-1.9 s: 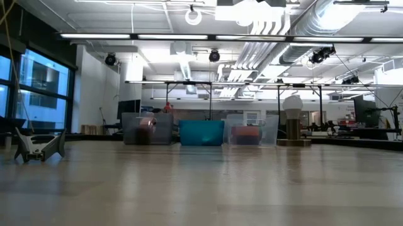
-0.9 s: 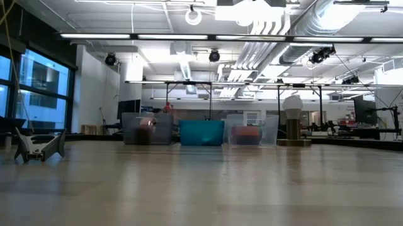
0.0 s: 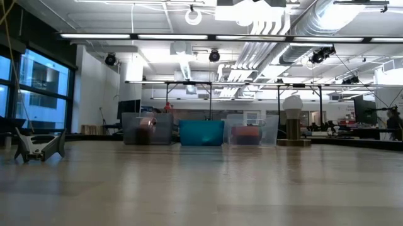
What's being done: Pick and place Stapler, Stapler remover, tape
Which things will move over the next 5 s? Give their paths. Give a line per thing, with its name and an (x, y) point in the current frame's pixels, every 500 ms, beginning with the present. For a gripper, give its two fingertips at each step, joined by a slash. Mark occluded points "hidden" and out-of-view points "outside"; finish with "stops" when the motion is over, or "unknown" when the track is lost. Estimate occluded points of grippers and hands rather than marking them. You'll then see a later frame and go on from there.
small gray staple remover: hidden hidden (211, 9) (215, 21) (219, 36) (210, 69) (200, 103) (205, 117) hidden hidden hidden
robot's right gripper: outside outside outside/(219, 1) (222, 14)/(223, 16) (223, 24)/(224, 26) (214, 65)/(215, 66) (200, 97)/(202, 98) (206, 113)/(209, 115) (202, 110)/(207, 114) (204, 82)/(208, 87) (205, 56)/(209, 62)

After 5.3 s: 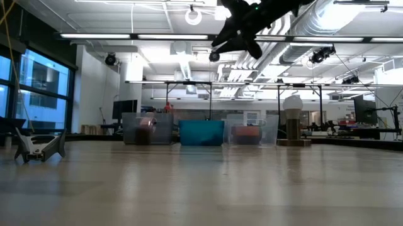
gray and black staple remover: (40, 147) (40, 147) (40, 147) (40, 147) (40, 147) (40, 147) (40, 147) (40, 147) (37, 147) (33, 147) (29, 147)
robot's left gripper: outside outside (71, 57)/(66, 48) (41, 91)/(44, 84) (14, 94)/(37, 93) (6, 103)/(34, 102) outside/(19, 105) outside/(43, 104) outside/(33, 128) outside/(19, 130) (8, 131)/(12, 131)
robot's right gripper: (211, 46)/(215, 51) (220, 37)/(226, 49) (233, 39)/(239, 52) (242, 41)/(249, 54) (244, 41)/(254, 55) (245, 40)/(255, 54) (245, 40)/(256, 55) (244, 40)/(255, 54) (244, 38)/(254, 53) stops

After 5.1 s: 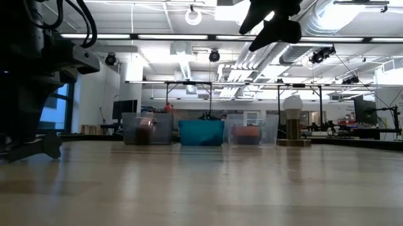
gray and black staple remover: (28, 148) (95, 113) (147, 66) hidden hidden hidden hidden hidden (200, 2) (203, 23) (202, 62)
robot's left gripper: (13, 131)/(15, 131) (90, 99)/(91, 98) (162, 5)/(163, 4) outside outside outside outside outside outside outside outside
robot's right gripper: (243, 33)/(251, 49) (231, 14)/(234, 32) outside/(222, 4) outside outside outside outside outside outside (204, 11)/(205, 12) (195, 58)/(196, 59)

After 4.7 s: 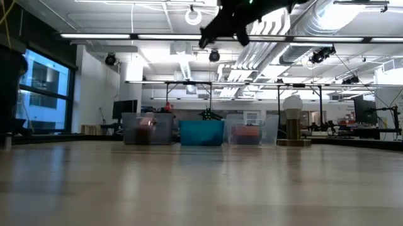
gray and black staple remover: (206, 38) (200, 78) (202, 112) hidden hidden hidden hidden hidden hidden hidden hidden
robot's left gripper: outside outside outside (94, 4)/outside (94, 12)/outside (91, 27)/(84, 9) (96, 30)/(90, 16) (116, 48)/(115, 41) (119, 45)/(117, 38) (116, 57)/(115, 51) (116, 57)/(115, 51)
robot's right gripper: (202, 30)/(203, 32) (195, 72)/(196, 73) (198, 106)/(200, 107) (198, 110)/(202, 114) (198, 95)/(204, 103) (213, 47)/(215, 58) outside/(256, 8) (295, 7)/(288, 23) (309, 35)/(302, 49) (314, 65)/(309, 76) (314, 64)/(308, 75)

